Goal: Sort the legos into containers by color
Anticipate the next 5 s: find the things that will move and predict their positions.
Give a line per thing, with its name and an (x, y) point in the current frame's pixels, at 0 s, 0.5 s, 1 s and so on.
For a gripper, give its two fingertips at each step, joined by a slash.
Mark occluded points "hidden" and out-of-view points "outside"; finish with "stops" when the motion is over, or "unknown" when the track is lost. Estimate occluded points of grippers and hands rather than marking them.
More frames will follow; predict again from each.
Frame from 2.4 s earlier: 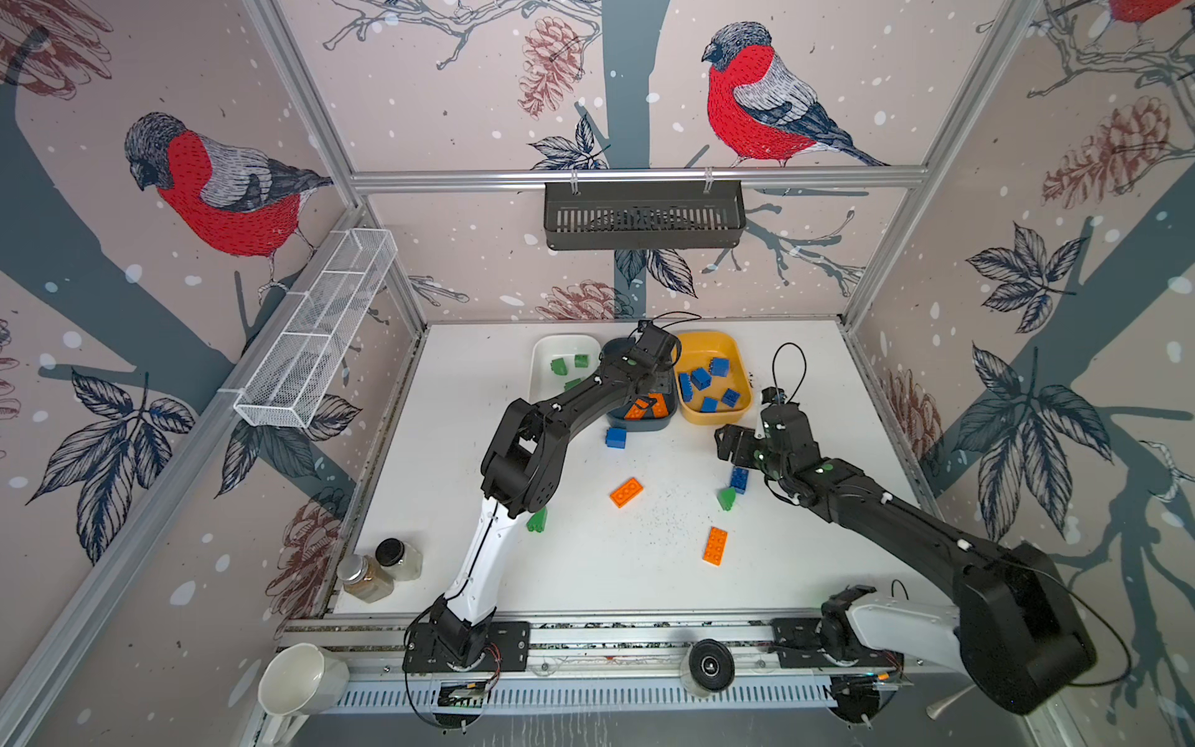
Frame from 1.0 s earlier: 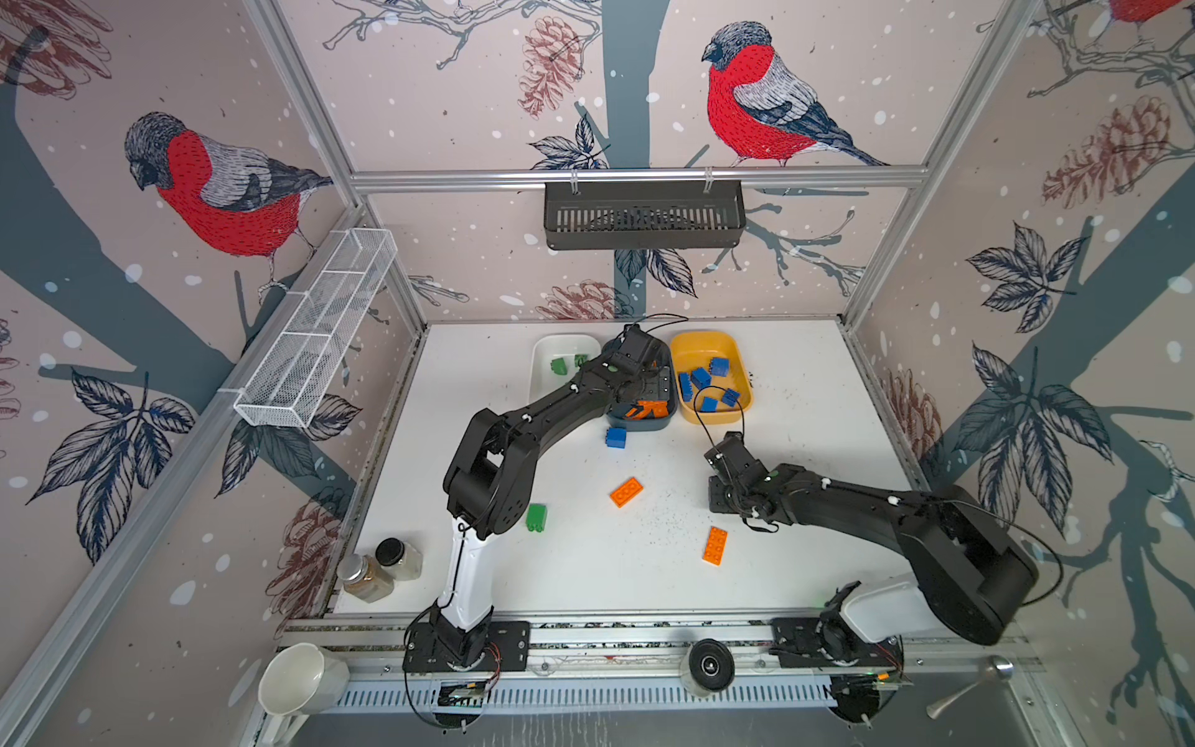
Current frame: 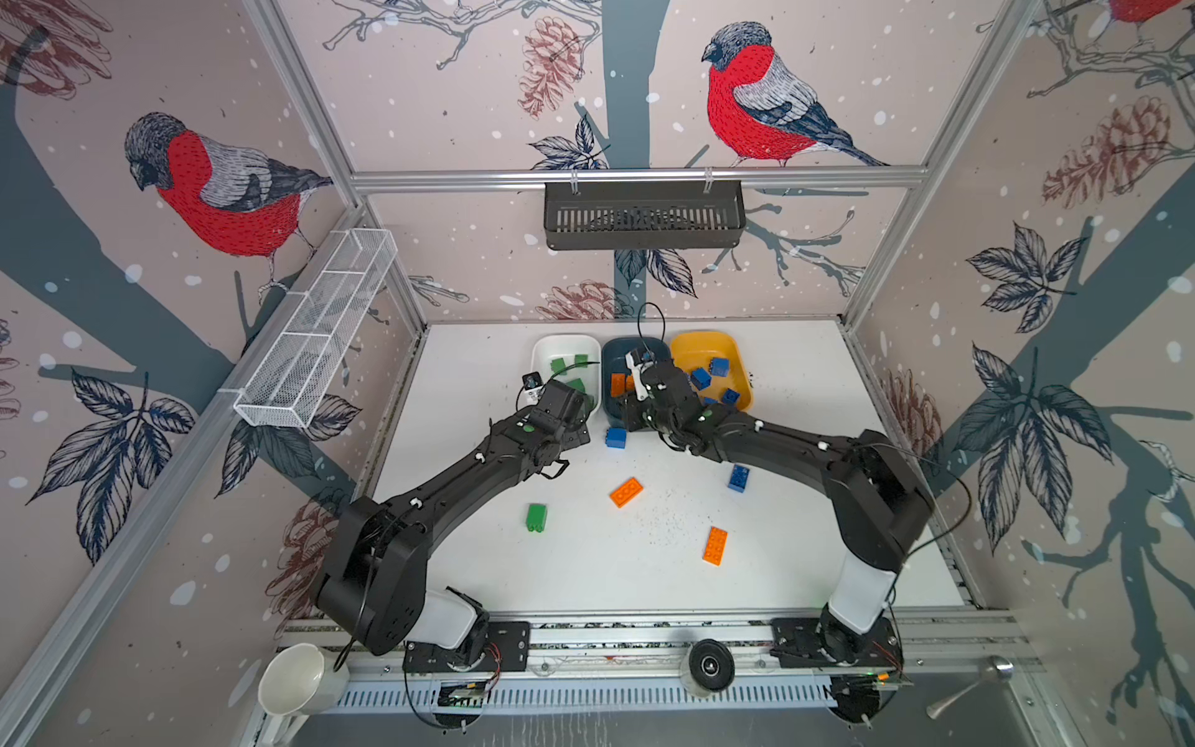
rectangular green lego: (536, 517) (536, 517) hidden hidden hidden hidden hidden hidden hidden (555, 405) hidden
left gripper: (581, 424)/(586, 441) (549, 489)/(570, 480) (539, 525)/(569, 510) (537, 526)/(563, 516) (545, 515)/(566, 510) (563, 477)/(580, 473) (564, 426)/(582, 424) (556, 399)/(579, 396) (559, 395)/(588, 385) (585, 387)/(603, 387) (629, 390)/(631, 411)
right gripper: (629, 407)/(631, 426) (578, 385)/(583, 403) (587, 381)/(595, 406) (645, 393)/(648, 419) (696, 397)/(693, 422) (708, 397)/(703, 422) (711, 416)/(707, 441) (722, 438)/(716, 463) (729, 454)/(724, 480) (731, 465)/(727, 488) (730, 467)/(726, 489)

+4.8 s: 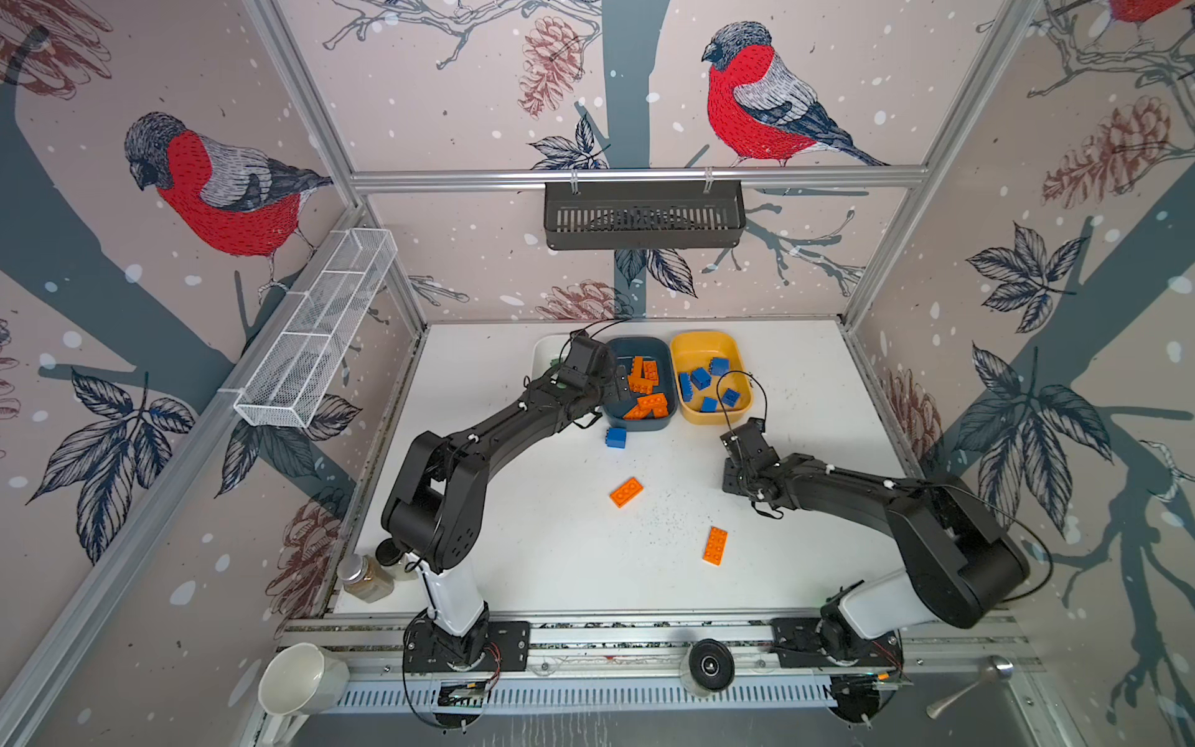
left gripper: (614, 377)/(618, 398) (640, 406)/(642, 428) (643, 414)/(643, 435) (635, 421)/(634, 440) (628, 429)/(626, 448) (629, 434)/(627, 452) (629, 437)/(627, 452) (641, 438)/(638, 455) (665, 421)/(660, 439) (690, 400)/(685, 418) (716, 378)/(710, 396)
right gripper: (730, 467)/(726, 489) (729, 468)/(725, 489) (724, 440)/(721, 461) (710, 402)/(709, 421) (699, 373)/(698, 393) (697, 364)/(695, 387) (707, 367)/(704, 393) (721, 380)/(716, 406) (729, 400)/(723, 426) (735, 421)/(728, 447) (740, 442)/(733, 468)

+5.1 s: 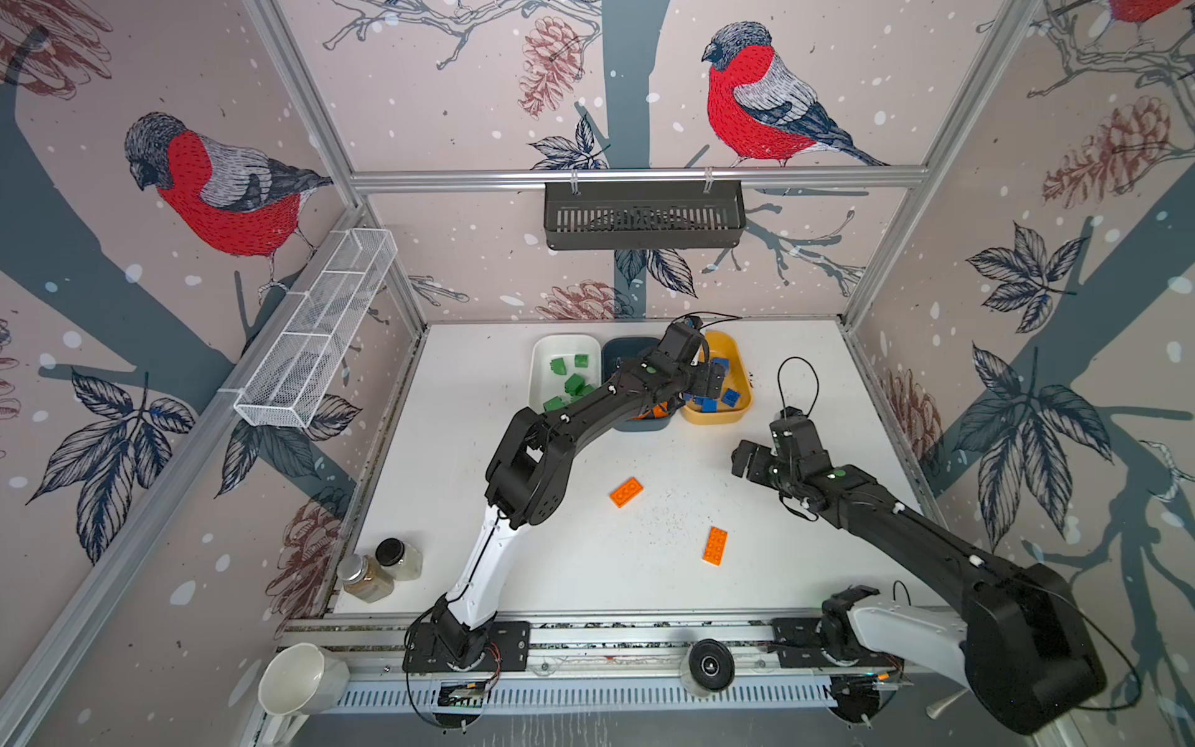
orange lego: (715, 545) (715, 545) (715, 545) (715, 545) hidden hidden hidden (625, 362) stops
left gripper: (721, 374)/(715, 392) (704, 376)/(700, 402) (688, 380)/(686, 406) (678, 384)/(676, 409) (661, 398)/(660, 422) (643, 414)/(643, 438) (625, 430)/(625, 454) (629, 462)/(625, 490) (640, 479)/(632, 507) stops
right gripper: (741, 446)/(734, 472) (720, 480)/(715, 508) (709, 513)/(708, 541) (702, 527)/(705, 552) (693, 490)/(696, 513) (685, 441)/(685, 463) (676, 393)/(674, 413) (643, 351)/(643, 372) (630, 333)/(634, 354) (675, 353)/(678, 377) (695, 363)/(694, 389)

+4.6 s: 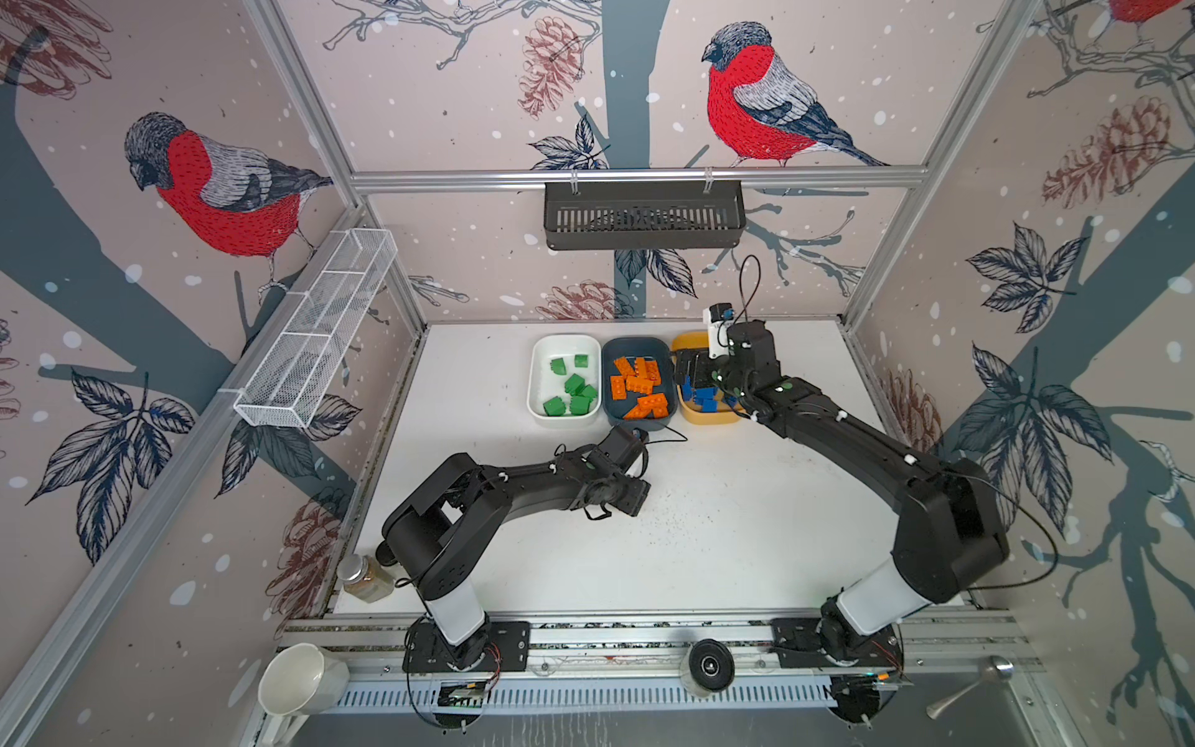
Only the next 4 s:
left gripper: (646, 486)/(633, 514) (642, 487)/(631, 512) (642, 471)/(633, 495) (648, 397)/(644, 418) (652, 365)/(647, 384) (634, 363)/(628, 386) (503, 398)/(522, 398) (444, 431)/(475, 421) (442, 437)/(475, 430)
right gripper: (689, 360)/(691, 385) (696, 364)/(695, 390) (702, 366)/(698, 392) (722, 370)/(716, 396) (746, 375)/(737, 401) (779, 388)/(769, 413) (795, 411)/(786, 436) (788, 418)/(780, 445) (788, 417)/(779, 445)

